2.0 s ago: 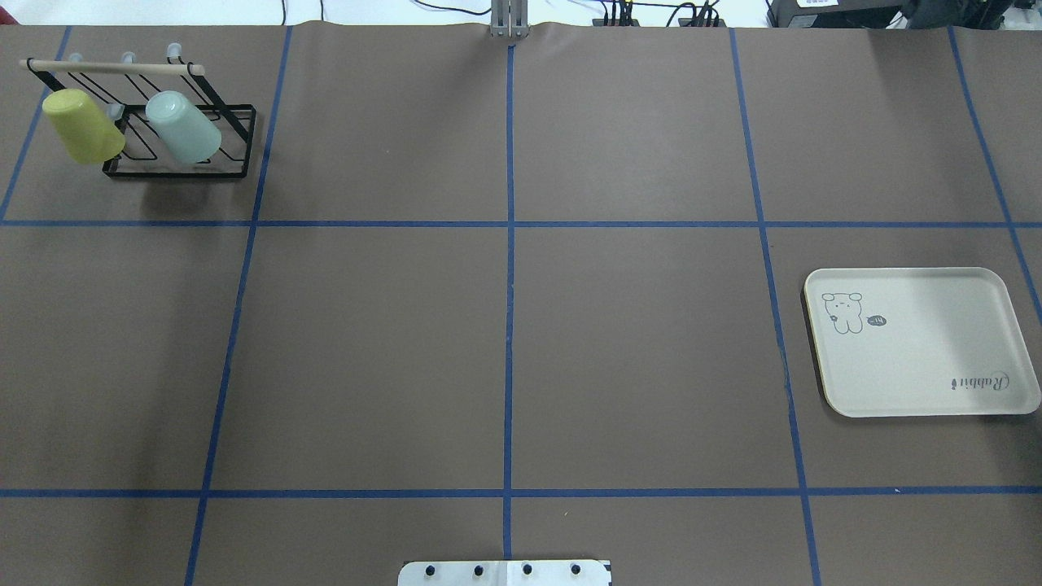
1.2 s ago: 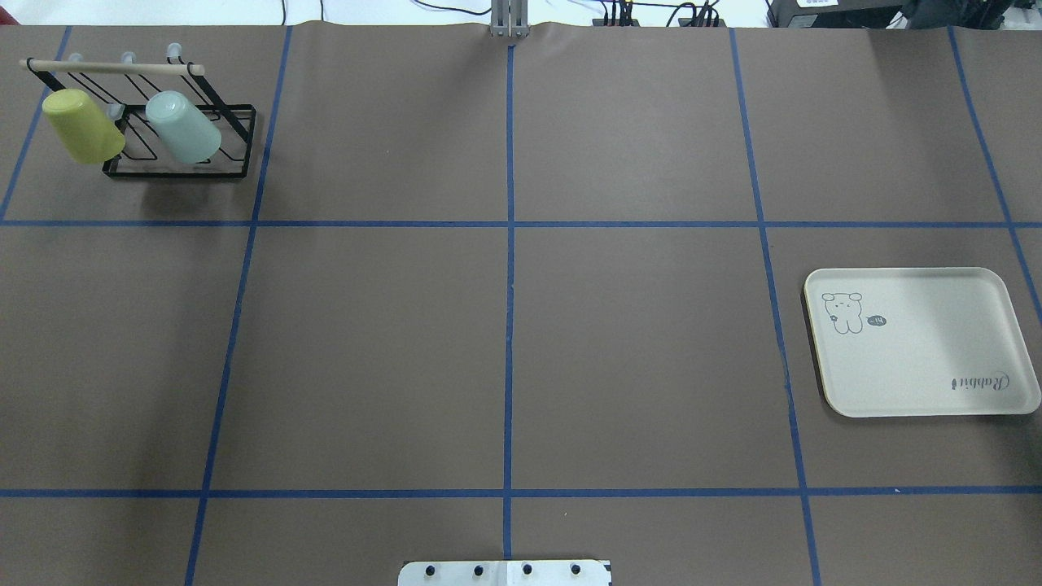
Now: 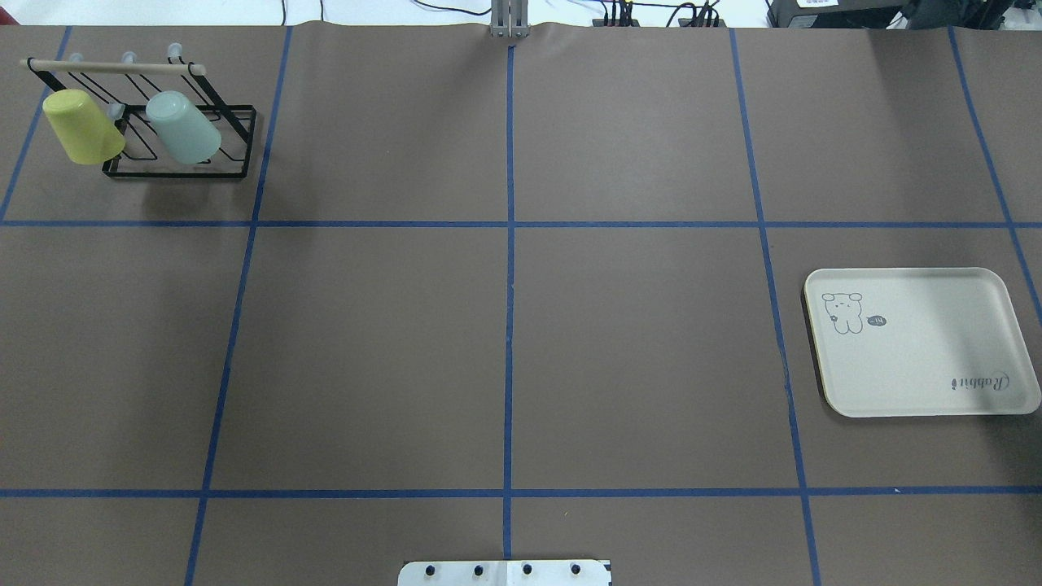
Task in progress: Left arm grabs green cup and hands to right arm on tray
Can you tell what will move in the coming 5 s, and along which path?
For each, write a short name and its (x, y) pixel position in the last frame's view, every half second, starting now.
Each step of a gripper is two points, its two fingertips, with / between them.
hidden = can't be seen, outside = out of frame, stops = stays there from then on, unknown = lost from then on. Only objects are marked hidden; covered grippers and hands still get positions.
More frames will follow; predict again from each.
pale green cup: (182, 127) (182, 127) (182, 127) (182, 127) (182, 127) (182, 127) (182, 127) (181, 124) (156, 109) (122, 93) (145, 98)
robot's left gripper: outside outside (68, 82)/(120, 101) (118, 101)/(174, 118) (130, 103)/(187, 120) (138, 103)/(193, 119) (145, 108)/(194, 123) (150, 109)/(189, 121) (124, 89)/(164, 102) (59, 62)/(106, 74) (99, 80)/(145, 83)
robot's right gripper: outside outside outside outside outside outside outside outside outside outside (1019, 186)/outside

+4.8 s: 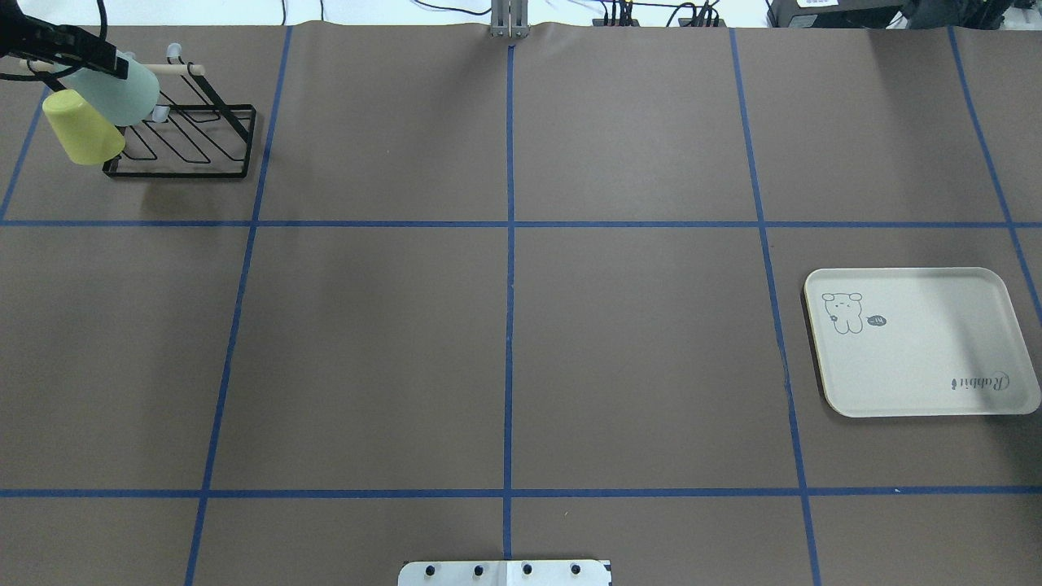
pale green cup: (116, 90) (178, 107) (276, 114) (356, 98) (418, 110) (450, 137) (469, 166) (481, 185) (484, 189) (486, 193) (490, 199)
robot's left gripper: (66, 66)/(114, 74) (137, 91)/(181, 92) (238, 103)/(276, 93) (327, 91)/(357, 65) (386, 111)/(405, 73) (418, 144)/(432, 105) (434, 168)/(447, 131) (447, 189)/(459, 151) (448, 191)/(460, 153) (450, 196)/(462, 159) (453, 202)/(465, 163)
robot's right gripper: outside (954, 171)/(1002, 158) (848, 155)/(887, 155) (778, 122)/(808, 135) (714, 127)/(723, 144) (658, 125)/(647, 145) (635, 96)/(608, 135) (593, 129)/(566, 169) (581, 161)/(552, 199) (571, 155)/(543, 194) (568, 147)/(542, 186)

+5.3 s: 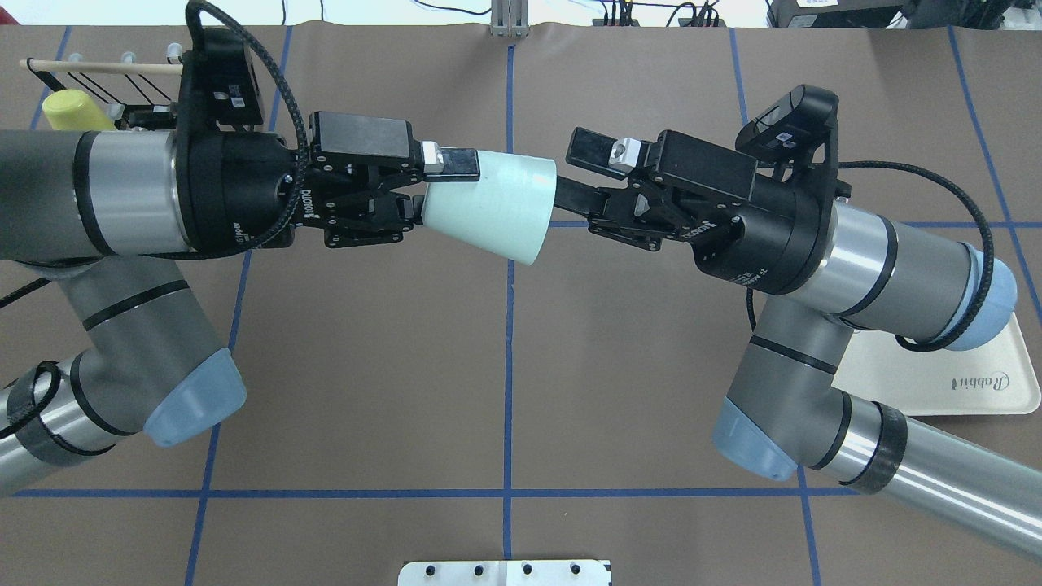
pale green cup: (493, 203) (501, 210) (514, 205) (526, 198) (538, 189) (549, 180) (604, 145) (668, 115) (746, 118) (824, 122) (893, 161)
robot's left gripper: (459, 211)/(472, 174) (465, 215)/(479, 177) (477, 210)/(491, 169) (482, 207)/(497, 166) (462, 194)/(483, 138) (431, 144)/(456, 89) (422, 141)/(452, 90) (404, 154)/(452, 118) (343, 169)/(406, 157) (233, 161)/(303, 170) (46, 159)/(122, 185)
robot's right gripper: (567, 145)/(541, 184) (558, 141)/(537, 176) (549, 147)/(535, 173) (541, 159)/(536, 168) (542, 166)/(540, 170) (578, 145)/(577, 148) (601, 112)/(602, 115) (700, 69)/(702, 71) (762, 60)/(765, 62) (817, 90)/(821, 91) (859, 146)/(863, 146)

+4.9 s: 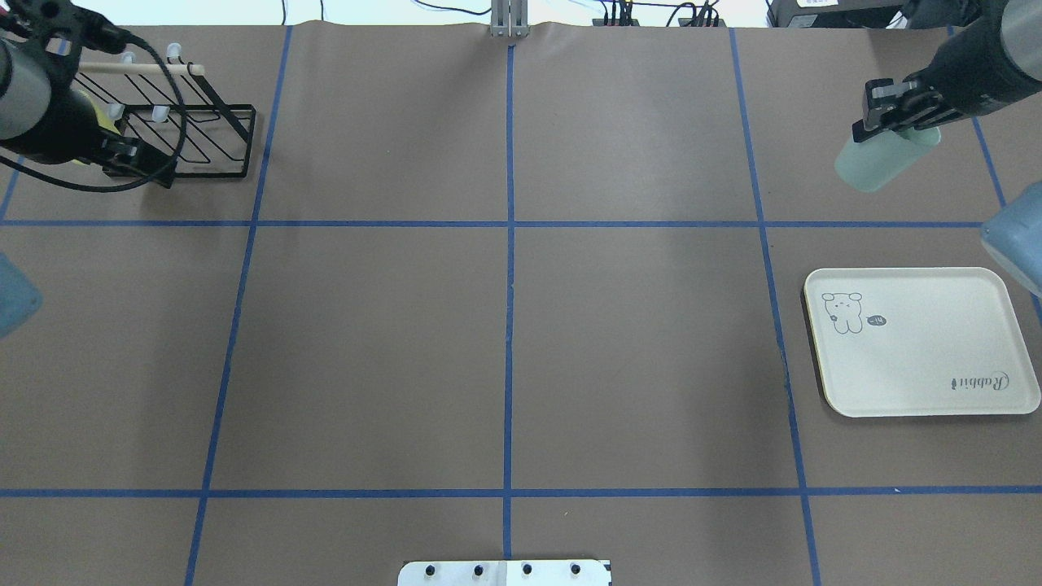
pale green cup: (887, 153) (932, 212) (950, 244) (934, 282) (916, 319) stops
robot's left gripper: (74, 159)/(149, 182) outside outside outside outside outside outside outside outside outside outside
robot's right gripper: (853, 137)/(856, 137) (895, 198)/(899, 198) (912, 241)/(916, 240) (871, 289)/(874, 289) (882, 321)/(886, 321) (897, 311)/(900, 310) (883, 305)/(926, 299) (925, 256)/(987, 247) (1026, 214)/outside outside outside

